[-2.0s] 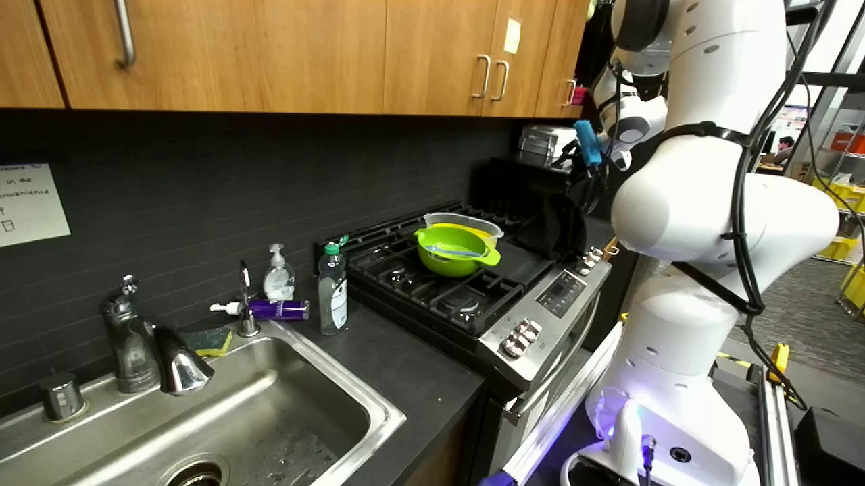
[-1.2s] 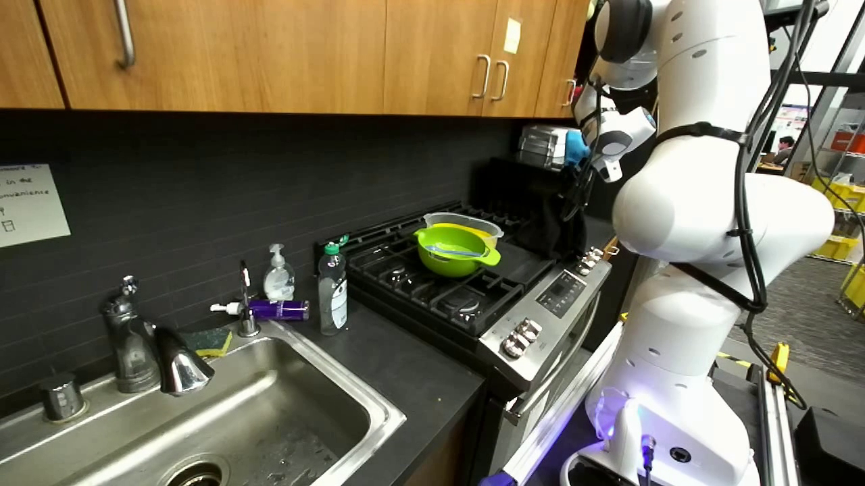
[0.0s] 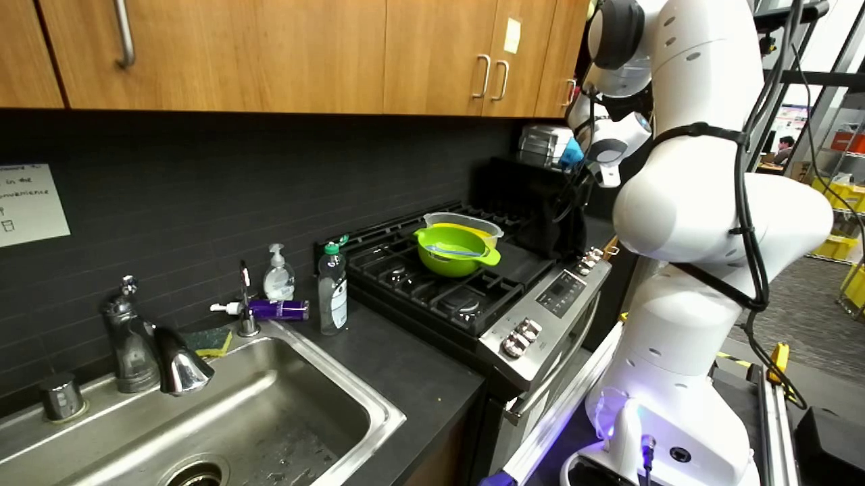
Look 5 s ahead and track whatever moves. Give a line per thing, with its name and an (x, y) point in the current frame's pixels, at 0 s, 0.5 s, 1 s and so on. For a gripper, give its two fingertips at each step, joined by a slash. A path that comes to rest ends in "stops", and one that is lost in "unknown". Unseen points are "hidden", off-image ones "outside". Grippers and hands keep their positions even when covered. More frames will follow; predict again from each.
gripper: (557, 203)/(564, 189) (558, 200)/(561, 194) (556, 196)/(556, 196) (557, 185)/(557, 185) (553, 184)/(554, 179) (548, 200)/(554, 186) (552, 205)/(563, 189) (557, 207)/(570, 192) stops

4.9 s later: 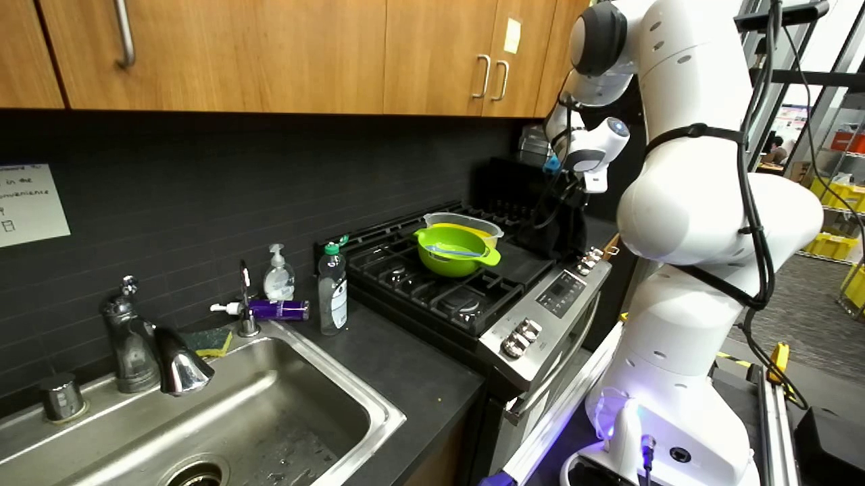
black cloth: (546, 229) (546, 229) (548, 226) (549, 224) (551, 222) (552, 221) (552, 223) (551, 229) (547, 240) (543, 250) (543, 250)
gripper: (560, 203)/(560, 203) (557, 200)/(557, 200) (556, 190)/(556, 189) (556, 180)/(556, 180) (553, 175)/(553, 174) (551, 168)/(551, 167) (550, 162)/(550, 161) (537, 168)/(537, 167) (535, 174)/(535, 174) (536, 189)/(532, 178) (545, 203)/(537, 180)

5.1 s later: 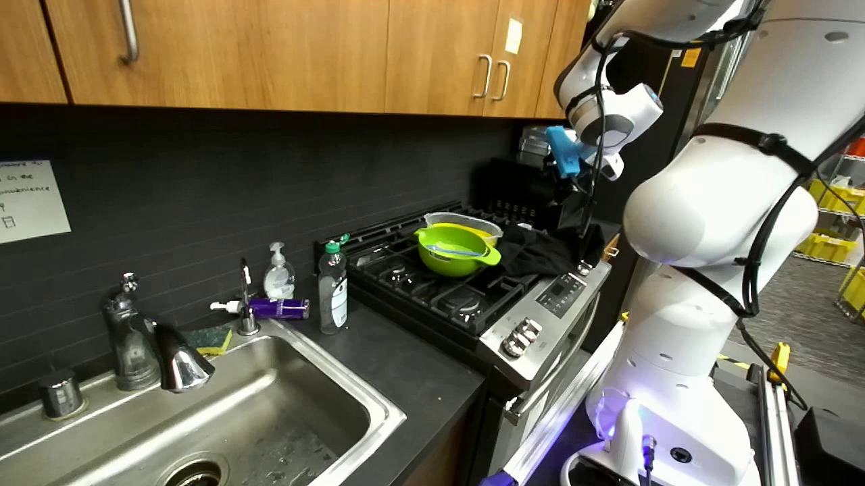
gripper: (546, 205)/(538, 181) (541, 214)/(539, 194) (533, 212)/(534, 194) (524, 219)/(525, 204) (520, 231)/(521, 218) (522, 239)/(522, 230) (522, 235)/(522, 232) (523, 220)/(523, 219) (521, 204)/(520, 204) (516, 202)/(516, 201) (511, 206)/(511, 205)

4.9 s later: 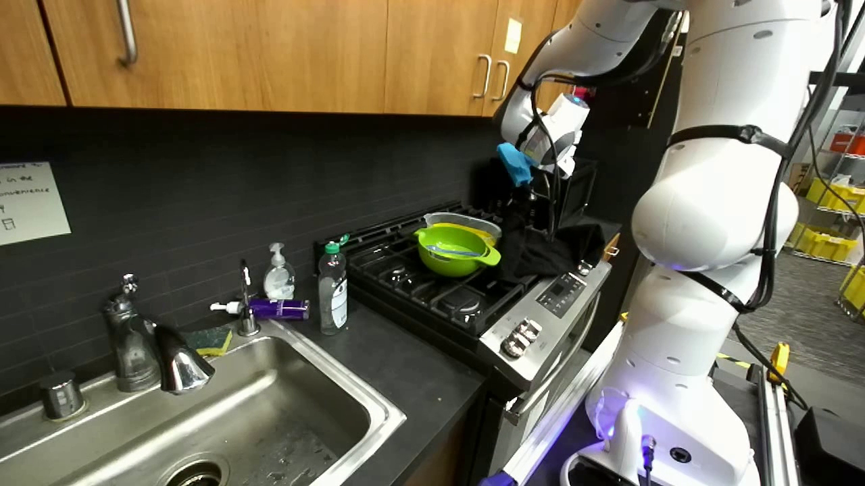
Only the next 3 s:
gripper: (512, 205)/(512, 204) (510, 206)/(510, 206) (511, 192)/(510, 191) (505, 180)/(504, 179) (504, 182)/(502, 179) (510, 190)/(499, 173) (520, 197)/(505, 173)

